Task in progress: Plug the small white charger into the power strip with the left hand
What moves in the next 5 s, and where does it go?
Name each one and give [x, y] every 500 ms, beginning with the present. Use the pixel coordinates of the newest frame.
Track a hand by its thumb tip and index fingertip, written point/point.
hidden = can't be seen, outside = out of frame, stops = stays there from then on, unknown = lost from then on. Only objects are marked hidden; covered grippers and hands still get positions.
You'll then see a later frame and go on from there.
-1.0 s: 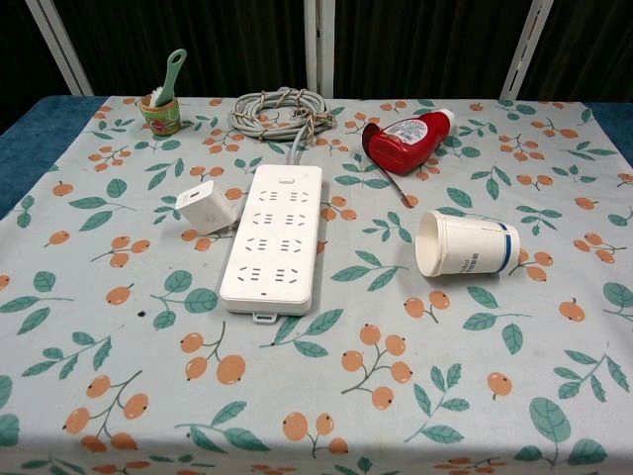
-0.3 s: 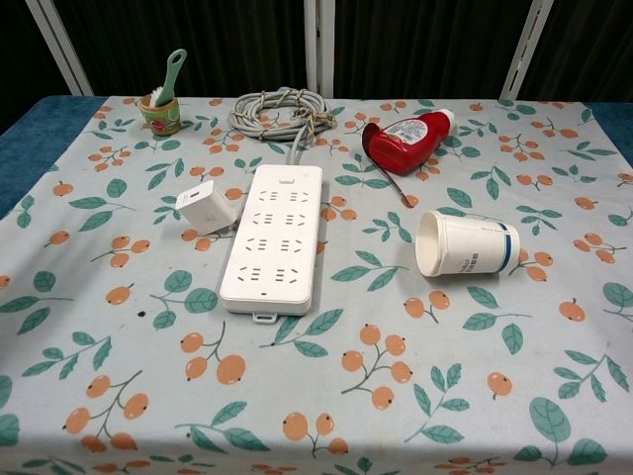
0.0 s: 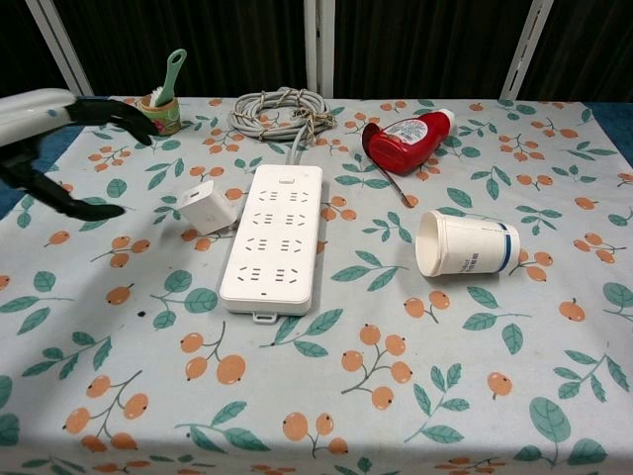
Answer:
small white charger: [207, 208] [207, 208] [207, 208] [223, 189] [260, 143] [273, 158] [276, 170] [275, 172] [274, 174] [278, 176] [280, 178]
left robot hand: [123, 211]/[150, 142] [196, 213]/[205, 178] [201, 215]/[202, 188] [219, 195]/[219, 169] [257, 147]/[256, 121] [272, 162]/[269, 136] [276, 175]/[273, 148] [275, 177]/[273, 150] [274, 179]/[273, 152] [279, 183]/[279, 155] [283, 189]/[282, 159]

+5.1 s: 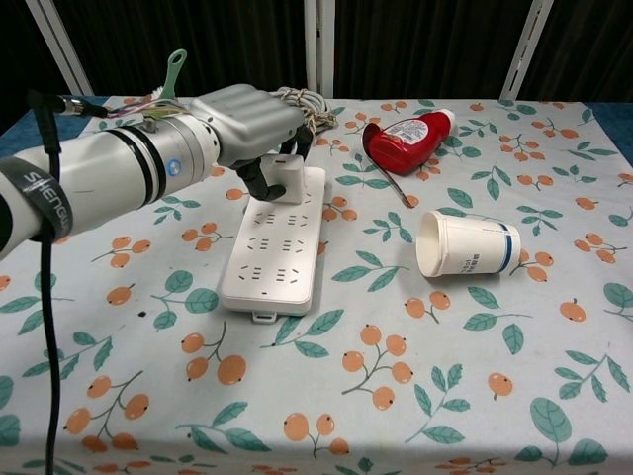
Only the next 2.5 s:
left robot hand: [284, 190]/[283, 159] [288, 194]/[287, 162] [286, 197]/[285, 164] [277, 203]/[283, 162] [223, 157]/[230, 105] outside

